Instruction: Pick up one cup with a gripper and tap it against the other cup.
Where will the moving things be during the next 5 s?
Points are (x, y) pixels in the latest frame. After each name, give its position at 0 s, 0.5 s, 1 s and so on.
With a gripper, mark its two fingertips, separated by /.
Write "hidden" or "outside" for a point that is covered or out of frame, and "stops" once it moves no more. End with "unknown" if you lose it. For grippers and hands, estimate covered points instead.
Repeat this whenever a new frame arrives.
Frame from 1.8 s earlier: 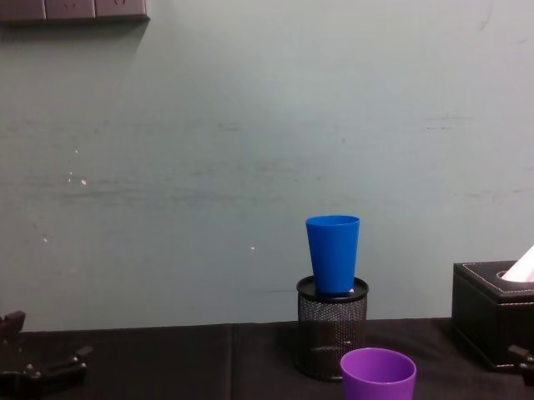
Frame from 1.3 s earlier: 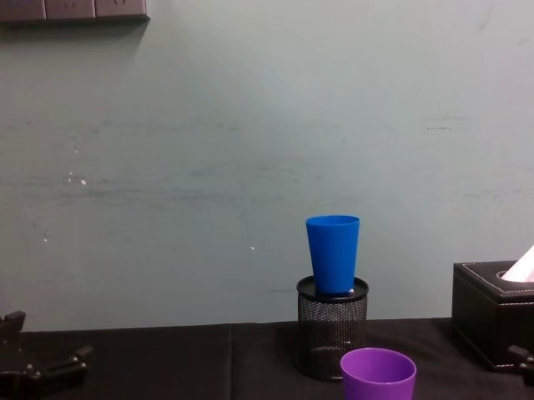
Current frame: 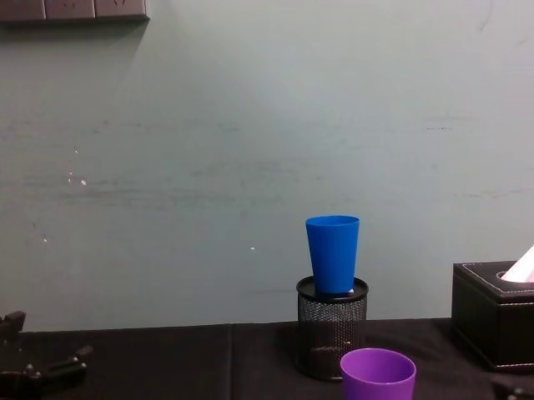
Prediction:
purple plastic cup: (378, 397) (378, 397) (378, 397) (377, 381) (380, 357) (401, 304) (400, 307) stops
robot's right gripper: (495, 388)/outside outside/(459, 377) outside/(406, 371) (338, 391)/(386, 369) (353, 333)/(398, 315) (369, 281)/(414, 273) (367, 285)/(412, 276) stops

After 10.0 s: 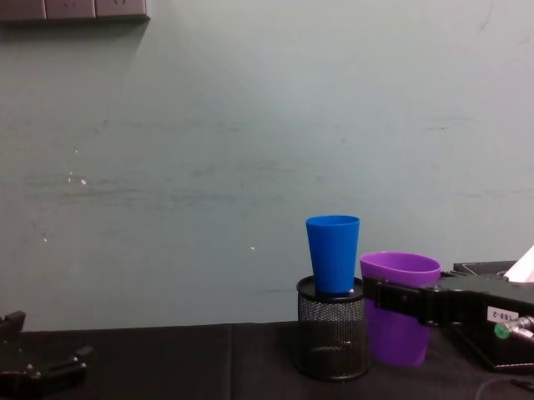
purple plastic cup: (400, 308) (400, 308) (398, 306) (395, 303) (361, 298) (351, 285) (351, 277) (350, 269) stops
robot's right gripper: (368, 286)/(413, 276) (368, 286)/(413, 276) (368, 285)/(413, 276) (362, 281)/(407, 272) (331, 279)/(374, 269) (324, 264)/(367, 258) (321, 254)/(363, 251) (325, 249)/(366, 247) stops

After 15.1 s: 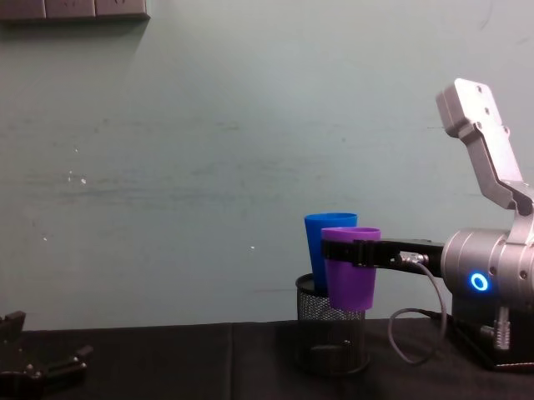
purple plastic cup: (350, 267) (350, 269) (355, 283) (369, 332) (380, 379) (382, 395) (385, 398) stops
robot's right gripper: (325, 247)/(365, 246) (325, 247)/(365, 245) (328, 263)/(370, 258) (345, 318)/(391, 306) (350, 371)/(397, 357) (350, 386)/(401, 372) (346, 340)/(413, 325) (414, 277)/(484, 262) (443, 295)/(510, 270) stops

